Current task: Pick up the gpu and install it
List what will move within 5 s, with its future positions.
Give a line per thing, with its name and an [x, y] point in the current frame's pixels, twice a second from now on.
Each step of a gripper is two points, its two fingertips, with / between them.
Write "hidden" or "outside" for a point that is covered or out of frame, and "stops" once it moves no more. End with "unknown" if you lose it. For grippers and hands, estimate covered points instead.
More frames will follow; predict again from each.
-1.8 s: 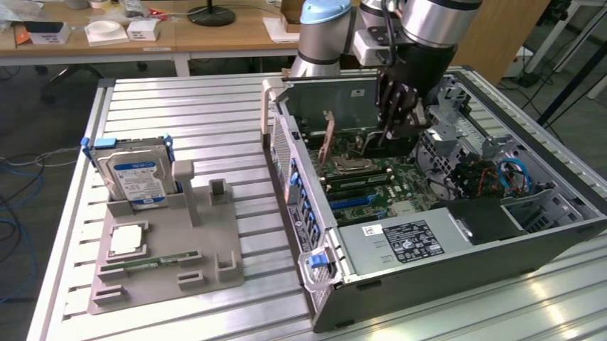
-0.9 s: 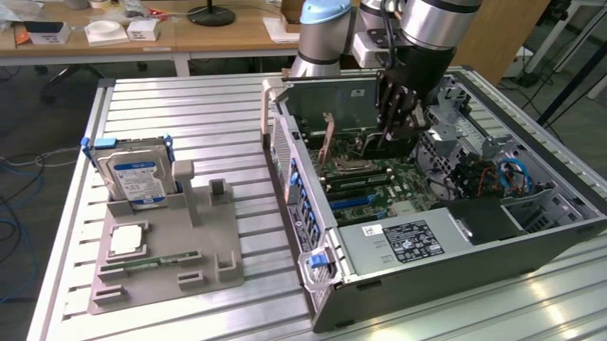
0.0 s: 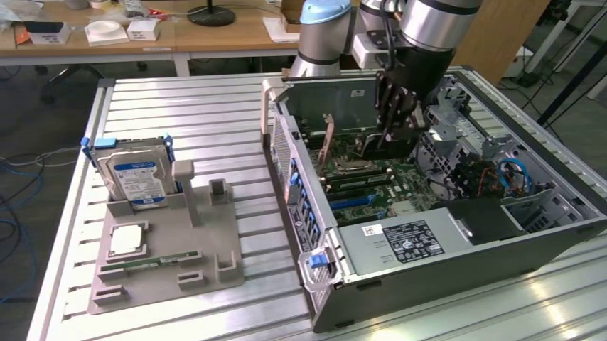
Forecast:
graphics card with metal bracket: [366, 147] [366, 148] [366, 150] [367, 152] [368, 155] [368, 157] [369, 160] [368, 162] [367, 166] [364, 170] [361, 174]
gripper: [379, 139]/[382, 147] [378, 141]/[382, 148] [378, 142]/[381, 149] [378, 142]/[381, 150] [379, 146]/[383, 153] [381, 149]/[384, 157] [381, 152]/[385, 159] [382, 153]/[385, 161] [381, 155]/[385, 163] [380, 158]/[383, 166] [373, 169]/[376, 177]

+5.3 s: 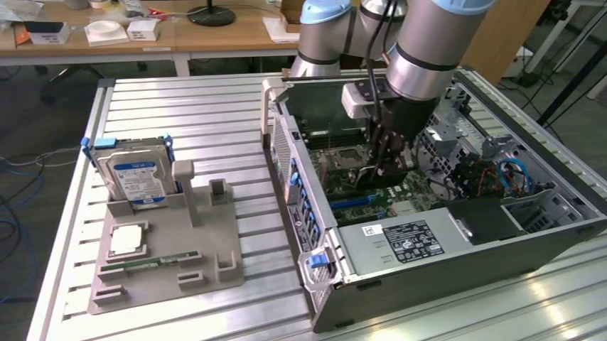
graphics card with metal bracket: [359, 177] [357, 180] [355, 183] [353, 184] [351, 186] [350, 187] [349, 188] [348, 189] stops
gripper: [371, 171]/[375, 179] [369, 174]/[373, 182] [367, 177]/[370, 185] [364, 178]/[367, 186] [364, 179]/[367, 186] [361, 180]/[364, 188] [359, 181]/[363, 189] [359, 182]/[362, 190] stops

